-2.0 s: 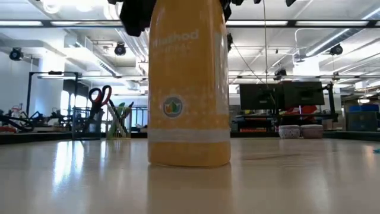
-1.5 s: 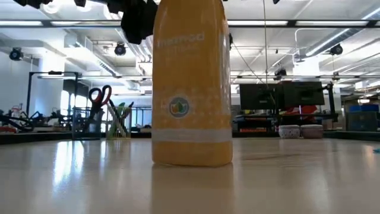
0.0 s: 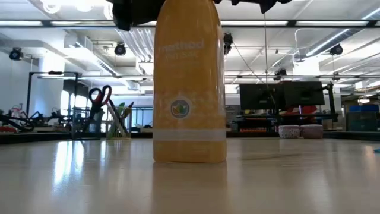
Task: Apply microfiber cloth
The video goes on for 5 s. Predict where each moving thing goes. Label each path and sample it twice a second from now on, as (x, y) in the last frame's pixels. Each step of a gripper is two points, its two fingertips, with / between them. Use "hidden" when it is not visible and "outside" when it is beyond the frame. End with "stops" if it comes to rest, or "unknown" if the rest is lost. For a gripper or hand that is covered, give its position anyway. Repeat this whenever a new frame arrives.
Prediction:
orange spray bottle: (189, 75) (189, 75) (188, 75) (186, 73) (183, 73) (180, 73) (173, 72) (157, 71) (163, 74) stops
left gripper: (178, 21)/(184, 0) (178, 24)/(184, 0) (180, 25)/(185, 0) (178, 18)/(183, 0) (174, 14)/(180, 0) (173, 12)/(179, 0) (172, 11)/(178, 0) outside outside outside outside
right gripper: outside outside outside outside outside outside outside outside (215, 58)/(199, 33) (205, 43)/(196, 21) (202, 45)/(193, 24)

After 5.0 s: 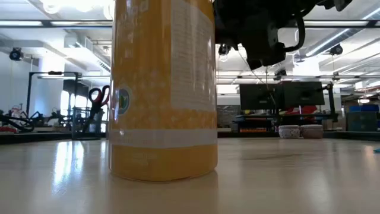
orange spray bottle: (163, 74) (163, 74) (163, 74) (163, 74) (157, 75) (157, 76) (166, 75) (161, 77) (154, 79) (154, 81) (179, 80)
black smartphone: hidden hidden hidden hidden hidden hidden (251, 33) (261, 43) (273, 56) (282, 66) (280, 69)
left gripper: outside outside outside outside outside outside (169, 15)/(172, 0) (160, 22)/(162, 1) (148, 30)/(148, 2) (142, 44)/(142, 9) (161, 67)/(167, 33)
right gripper: (202, 45)/(193, 24) (202, 33)/(195, 15) (200, 40)/(192, 20) (199, 36)/(190, 15) (199, 32)/(190, 11) (208, 23)/(201, 7) (230, 6)/(227, 1) (243, 12)/(241, 8) (254, 22)/(251, 18) (262, 31)/(258, 27) (260, 35)/(256, 31)

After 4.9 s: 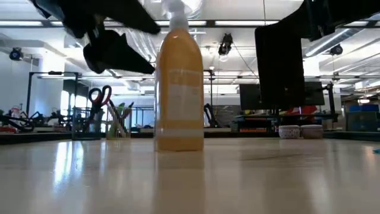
orange spray bottle: (179, 80) (179, 80) (179, 80) (216, 81) (294, 82) (297, 84) stops
black smartphone: (280, 68) (278, 73) (278, 74) (289, 66) (341, 64) hidden hidden hidden (254, 97) (318, 70) (361, 63)
blue microfiber cloth: hidden hidden hidden hidden hidden hidden hidden hidden (294, 136) (294, 134) (279, 133)
left gripper: (154, 71)/(160, 30) (189, 50)/(197, 45) (123, 95)/(136, 90) (208, 121)/(218, 120) (285, 120)/(294, 119) (278, 121)/(284, 119) (258, 134)/(264, 132) (212, 126)/(218, 123) (154, 98)/(160, 95) (230, 101)/(237, 88) (243, 123)/(253, 114)
right gripper: (260, 34)/(256, 29) (258, 42)/(254, 37) (257, 43)/(254, 39) (265, 33)/(261, 28) (306, 36)/(302, 31) outside outside outside (201, 102)/(195, 106) (266, 82)/(260, 85) (321, 78)/(315, 81)

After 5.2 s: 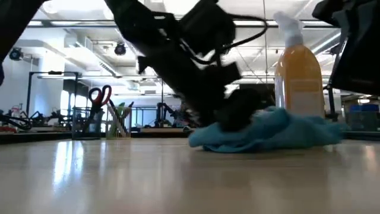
black smartphone: (368, 67) (359, 63) (346, 58) (327, 51) (300, 53) (268, 60) (196, 72) (189, 99) (183, 126) (183, 126) (186, 128)
blue microfiber cloth: (268, 133) (203, 140) (187, 143) (189, 136) (179, 134) (185, 136) (182, 134) (182, 137) (182, 140) (182, 140) (186, 142)
left gripper: (223, 134)/(235, 132) (187, 136)/(199, 133) (191, 137)/(203, 134) (188, 134)/(198, 136) (181, 132)/(191, 134) (201, 131)/(213, 128) (129, 111)/(137, 107) (125, 115)/(132, 112) (121, 119)/(127, 117) (127, 122)/(133, 119) (123, 131)/(130, 126)
right gripper: (336, 82)/(330, 86) (315, 72)/(309, 75) (292, 56)/(286, 60) (269, 38)/(263, 41) (246, 36)/(240, 39) (223, 43)/(217, 46) (154, 49)/(148, 51) (179, 29)/(171, 32) (205, 10)/(195, 12) (238, 92)/(228, 95) (273, 124)/(262, 122)

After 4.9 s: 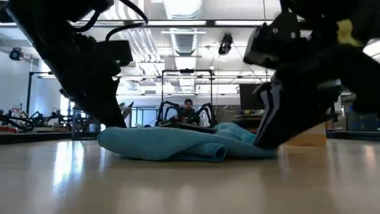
orange spray bottle: (299, 85) (299, 85) (299, 85) (299, 85) (299, 85) (271, 57) (214, 63) (221, 84) (214, 74) (212, 79) (226, 89)
black smartphone: (186, 128) (183, 128) (183, 128) (183, 128) (183, 128) (183, 128) (183, 128) (178, 129) (172, 129) (167, 129) (165, 130)
blue microfiber cloth: (186, 143) (184, 141) (184, 141) (184, 141) (184, 141) (184, 141) (184, 141) (183, 140) (182, 140) (179, 140) (179, 140)
left gripper: (122, 133)/(128, 131) (131, 125)/(139, 109) (140, 115)/(147, 96) (165, 85)/(176, 50) (165, 86)/(176, 52) (164, 87)/(175, 53) (166, 84)/(179, 56) (166, 84)/(179, 57) (165, 84)/(180, 57) (165, 84)/(180, 58) (163, 88)/(177, 63)
right gripper: (267, 148)/(255, 146) (297, 26)/(290, 28) outside (291, 18)/(284, 11) (281, 37)/(289, 30) (284, 10)/(261, 4) (229, 17)/(211, 4) (211, 33)/(211, 28) (204, 21)/(205, 14) (203, 30)/(205, 23) (216, 42)/(215, 39)

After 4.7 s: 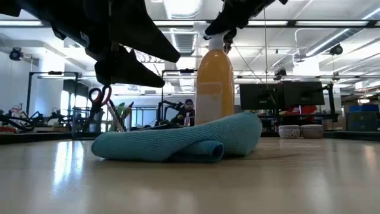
orange spray bottle: (214, 86) (233, 91) (258, 94) (301, 87) (339, 81) (367, 75) (379, 73) stops
left gripper: (165, 84)/(180, 58) (161, 90)/(176, 66) (158, 95)/(172, 72) (158, 95)/(173, 71) (159, 95)/(175, 71) (160, 96)/(176, 72) (160, 96)/(177, 73) (162, 96)/(179, 74) (155, 98)/(173, 80) (138, 108)/(155, 94) (136, 130)/(149, 123)
right gripper: (205, 39)/(206, 33) (224, 45)/(221, 43) (246, 48)/(242, 49) (284, 40)/(285, 36) (315, 33)/(320, 23) (337, 28)/(342, 9) outside outside outside (223, 85)/(235, 84) (223, 122)/(237, 124)

